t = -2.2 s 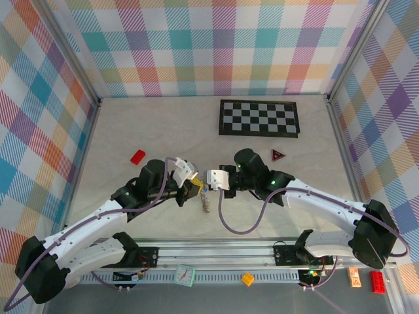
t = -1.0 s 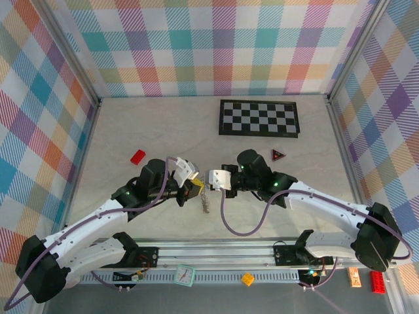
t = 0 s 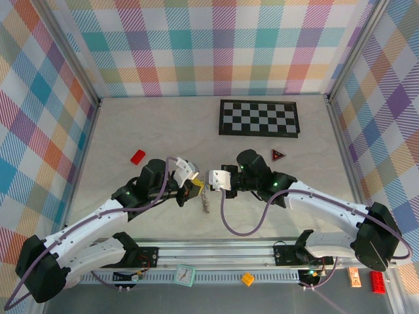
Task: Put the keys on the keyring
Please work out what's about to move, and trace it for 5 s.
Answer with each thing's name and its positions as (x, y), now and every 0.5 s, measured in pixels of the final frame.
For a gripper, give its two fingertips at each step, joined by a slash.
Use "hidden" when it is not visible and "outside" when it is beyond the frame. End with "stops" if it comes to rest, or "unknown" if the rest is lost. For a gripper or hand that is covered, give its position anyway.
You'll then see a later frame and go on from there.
key with blue tag: (208, 185) (207, 186) (207, 186) (207, 187) (208, 186) (208, 186) hidden hidden (208, 190) (210, 192) (211, 194)
robot's right gripper: (207, 183)/(207, 183) (206, 183)/(206, 183) (206, 182)/(206, 182) (206, 182)/(206, 182) (206, 182)/(206, 182) (207, 184)/(207, 183) (207, 187)/(207, 187) (208, 188)/(208, 186) (215, 191)/(216, 185) (214, 192)/(214, 186) (210, 192)/(210, 188)

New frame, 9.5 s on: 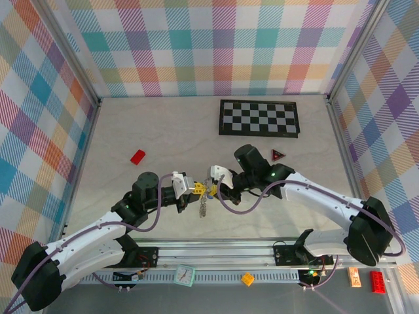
robot's right gripper: (210, 195)/(210, 195) (217, 195)/(217, 188) (211, 191)/(211, 187) (210, 193)/(210, 189) (209, 191)/(209, 191) (209, 189)/(209, 189) (209, 192)/(209, 189) (213, 198)/(214, 190) (211, 195)/(212, 192) (210, 195)/(210, 195) (214, 195)/(215, 189)

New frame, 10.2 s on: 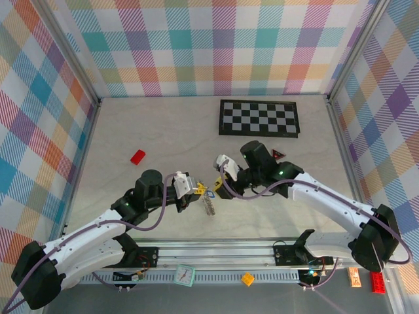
large metal keyring with small rings: (206, 198) (206, 197) (206, 196) (206, 197) (207, 197) (208, 197) (209, 198) (209, 198) (209, 198) (208, 196) (215, 198)

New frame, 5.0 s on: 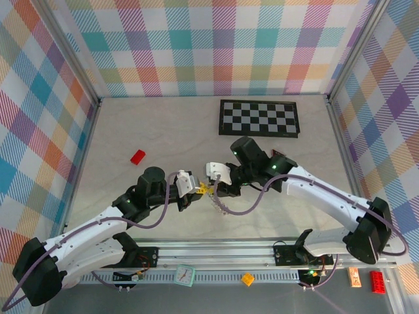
large metal keyring with small rings: (215, 198) (210, 196) (205, 194) (210, 200) (211, 199) (209, 199) stops

